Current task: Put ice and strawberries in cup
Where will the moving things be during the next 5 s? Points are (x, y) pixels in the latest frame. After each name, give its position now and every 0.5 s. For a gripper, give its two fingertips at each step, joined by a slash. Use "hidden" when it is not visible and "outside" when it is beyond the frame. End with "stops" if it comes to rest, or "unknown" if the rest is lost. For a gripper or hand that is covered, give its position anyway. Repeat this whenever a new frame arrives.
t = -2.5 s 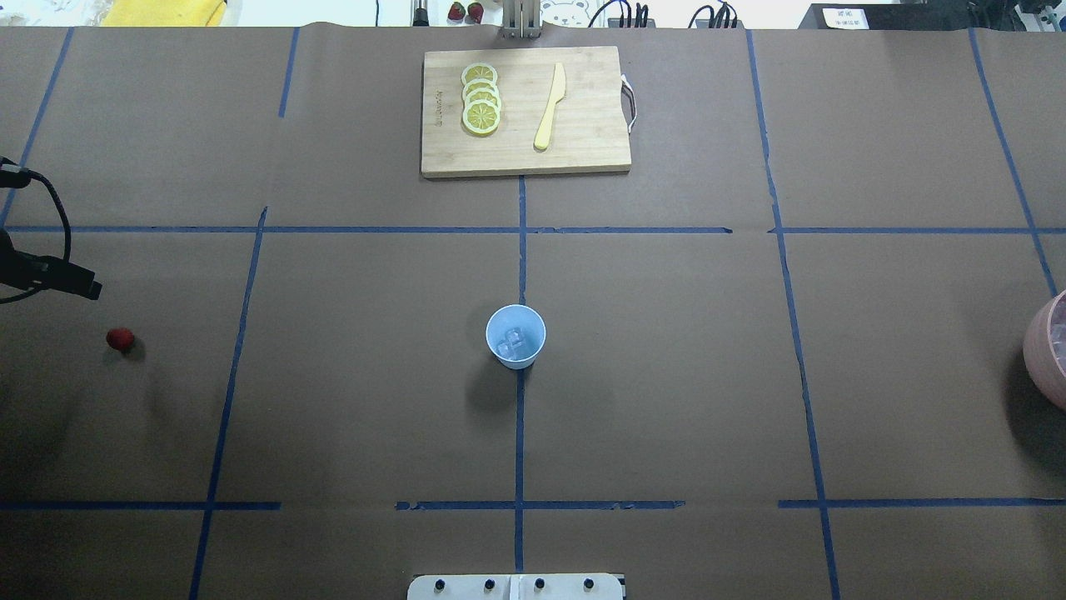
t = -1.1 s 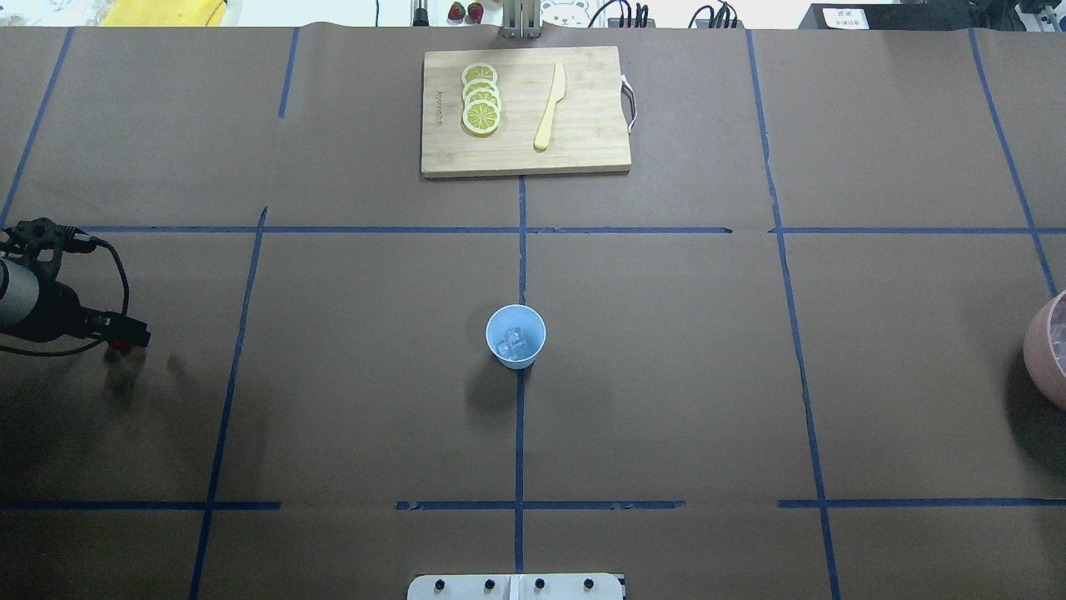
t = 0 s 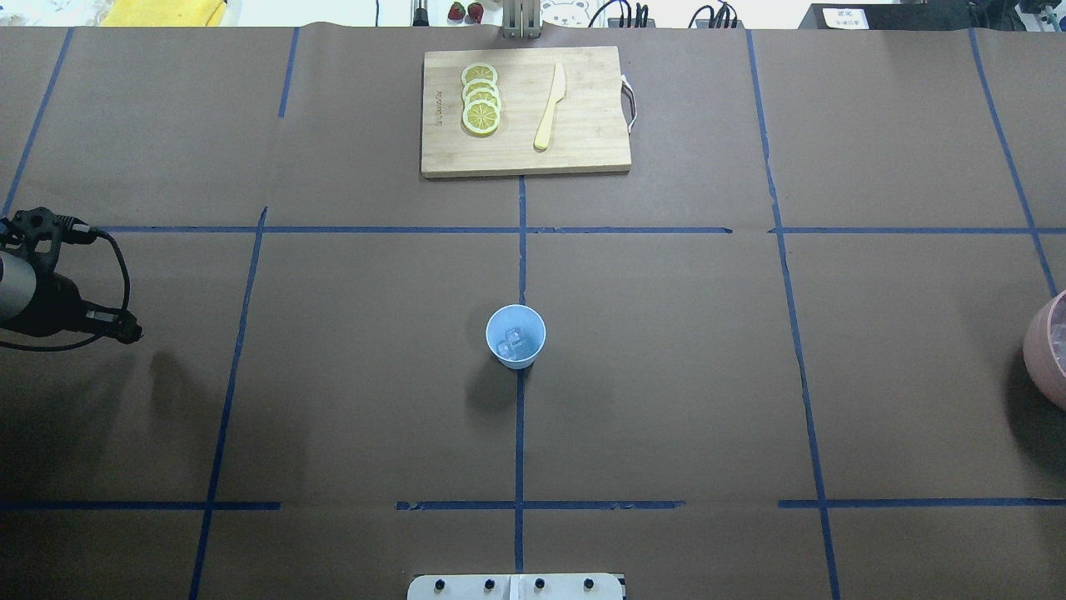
red strawberry: hidden hidden (255, 301) (404, 323) (450, 333) (488, 341) (521, 348) stops
robot gripper: (130, 342)/(135, 328) (158, 324)/(163, 309) (258, 309)/(261, 293) (404, 332)/(408, 313) (445, 332)/(449, 312) (478, 331)/(481, 308) (501, 328)/(504, 303) (374, 294)/(377, 271) (152, 243)/(160, 228) outside outside

